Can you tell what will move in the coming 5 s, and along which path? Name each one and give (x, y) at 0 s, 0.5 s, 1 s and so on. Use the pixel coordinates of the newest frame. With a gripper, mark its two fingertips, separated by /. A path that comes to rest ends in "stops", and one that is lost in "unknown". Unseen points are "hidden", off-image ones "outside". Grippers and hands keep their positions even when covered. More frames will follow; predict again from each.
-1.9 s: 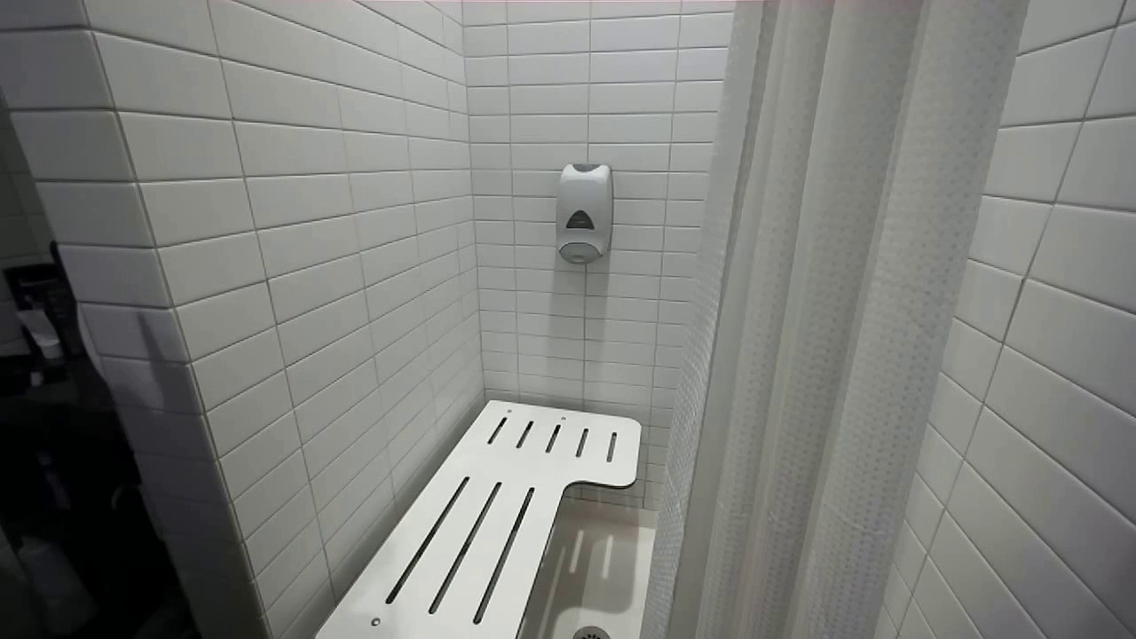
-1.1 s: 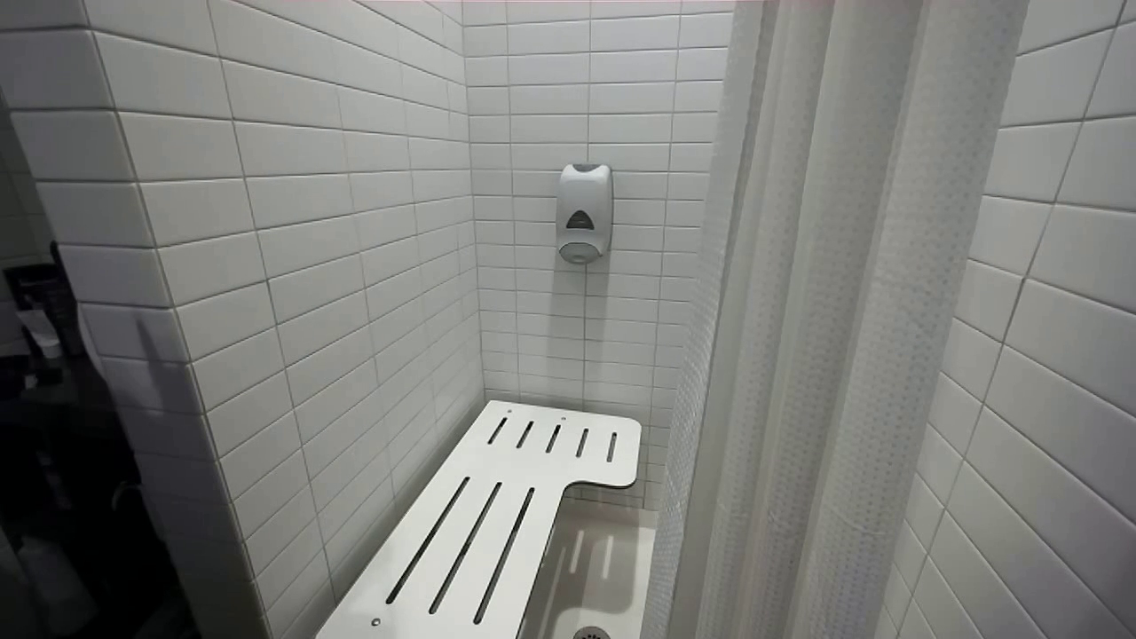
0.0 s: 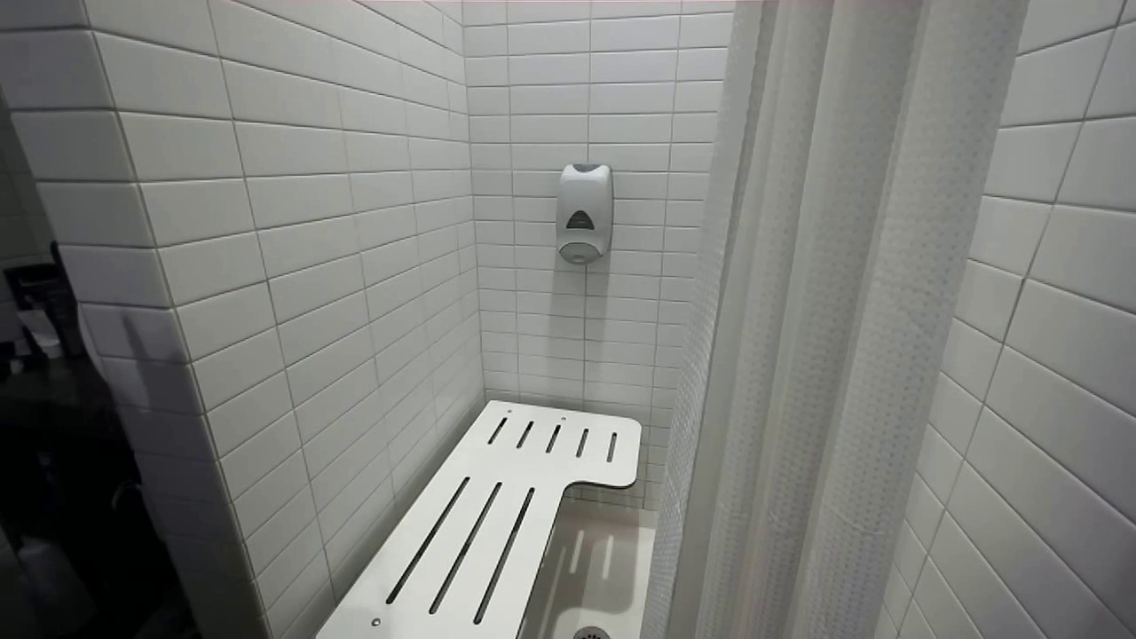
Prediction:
black robot gripper: (18, 351)/(44, 362) (33, 341)/(61, 351) (49, 331)/(78, 340) (57, 327)/(87, 336) (59, 329)/(89, 339) (62, 326)/(93, 337) (70, 317)/(99, 328) (77, 312)/(105, 323) (80, 313)/(106, 324) (77, 316)/(98, 325) (55, 314)/(76, 323)

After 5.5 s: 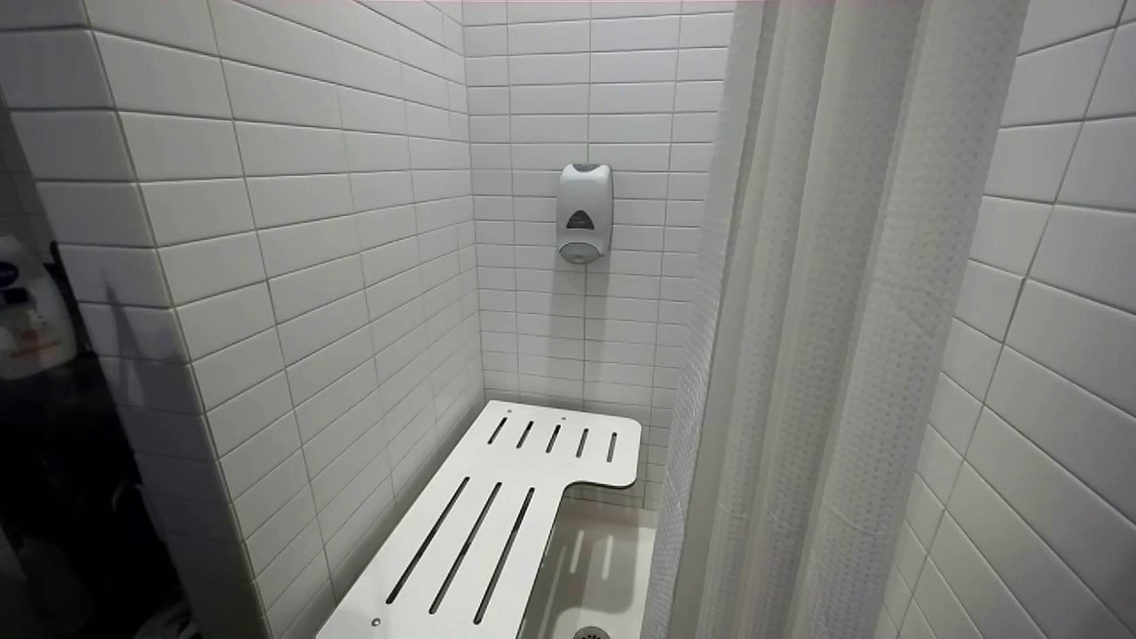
white lotion bottle with blue cap: (25, 307) hidden hidden hidden hidden hidden hidden (4, 431) (9, 397) (17, 341) (31, 273)

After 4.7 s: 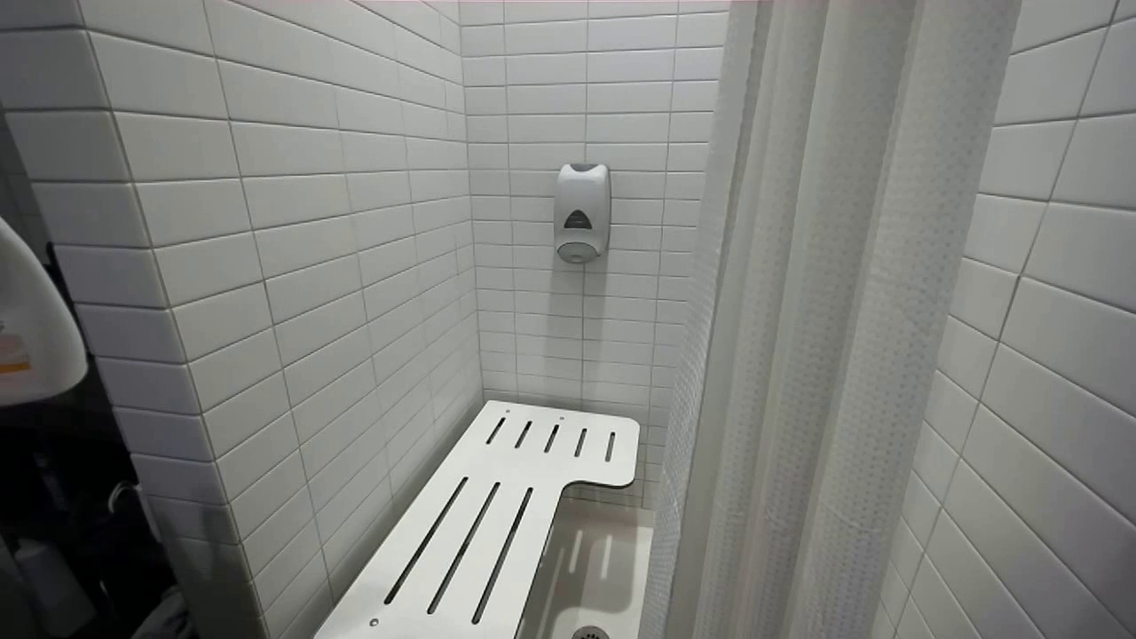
white lotion bottle with blue cap: (21, 316) (40, 236) (61, 137) (70, 59) (73, 47) (75, 85) hidden hidden hidden hidden hidden
black robot gripper: outside (4, 185)/(27, 193) (7, 103)/(28, 107) (4, 25)/(21, 27) outside (44, 75)/(71, 82) outside outside outside outside outside

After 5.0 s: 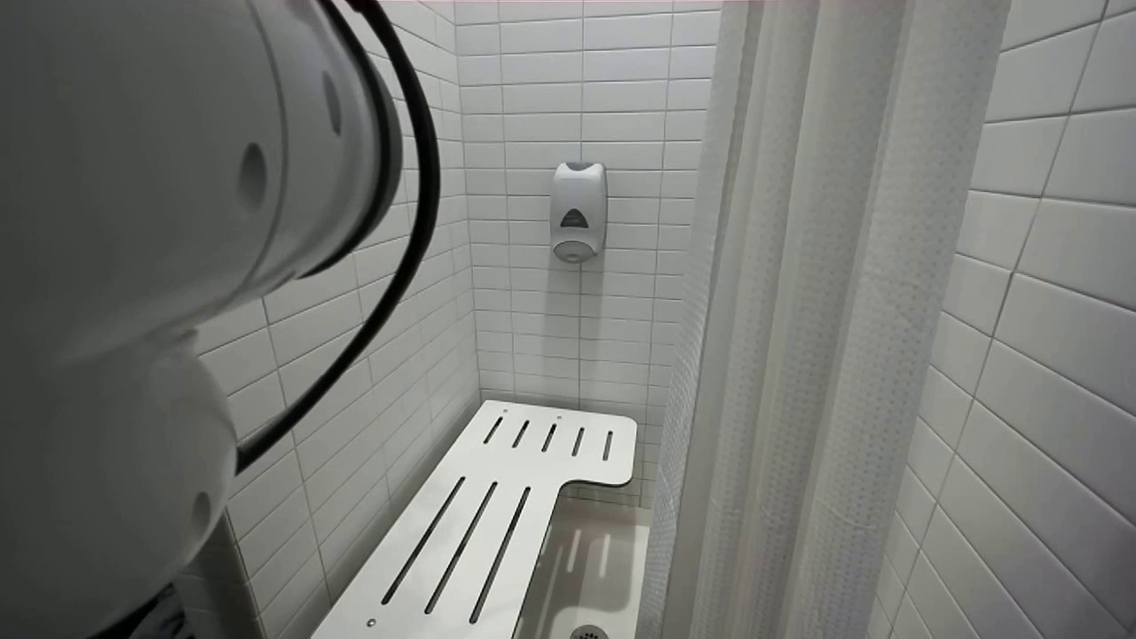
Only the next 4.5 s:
white lotion bottle with blue cap: hidden hidden hidden (325, 27) (345, 120) (330, 267) (299, 277) (280, 254) (304, 263) (307, 251)
black robot gripper: outside outside outside (304, 14)/(344, 23) (321, 115)/(364, 128) (305, 262)/(348, 278) (279, 273)/(320, 289) (265, 255)/(301, 271) (293, 264)/(323, 280) (296, 253)/(320, 270)

